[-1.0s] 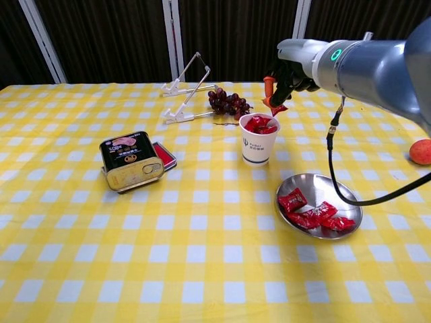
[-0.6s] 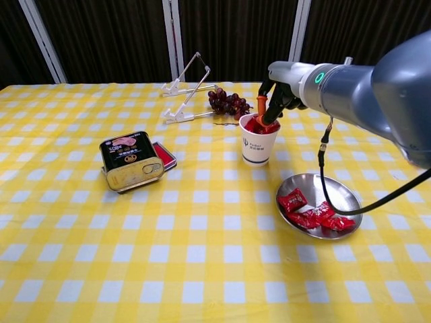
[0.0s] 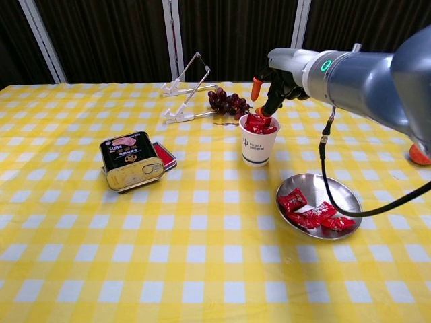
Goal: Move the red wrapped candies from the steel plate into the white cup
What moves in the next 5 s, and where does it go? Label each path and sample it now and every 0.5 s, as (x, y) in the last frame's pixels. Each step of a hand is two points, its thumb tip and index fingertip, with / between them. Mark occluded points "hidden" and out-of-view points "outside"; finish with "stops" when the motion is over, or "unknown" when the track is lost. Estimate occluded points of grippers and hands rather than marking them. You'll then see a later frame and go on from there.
red wrapped candy: (321, 213) (321, 213) (321, 213) (321, 212) (322, 211) (324, 210) (317, 186) (294, 139) (267, 114) (255, 116) (256, 122)
red wrapped candy: (292, 201) (292, 201) (292, 201) (294, 201) (301, 202) (304, 203) (299, 200) stops
five-fingered robot hand: (257, 110)/(254, 100) (293, 136)/(286, 121) (304, 198)/(293, 178) (306, 216)/(294, 197) (317, 220)/(310, 205) (317, 215)/(318, 207) (310, 191)/(312, 183) (288, 145)/(292, 137) (262, 119)/(267, 112) (249, 120)/(253, 113) (253, 121)/(247, 112)

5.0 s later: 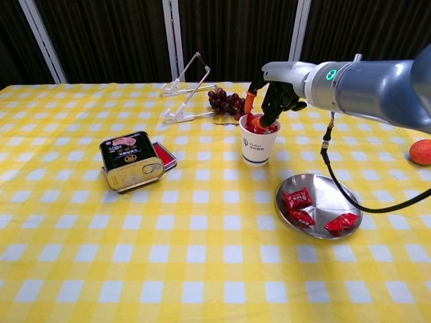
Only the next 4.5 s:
red wrapped candy: (301, 217) (301, 217) (301, 217) (300, 216) (300, 217) (301, 222) (297, 205) (283, 140) (265, 106) (259, 118)
five-fingered robot hand: (253, 121)/(247, 112) (277, 102)/(268, 90) (293, 163)/(282, 147) (303, 208)/(290, 189) (303, 222)/(296, 206) (301, 228)/(298, 214) (299, 210)/(298, 199) (283, 145)/(284, 135) (264, 110)/(266, 100) (260, 121)/(260, 114)

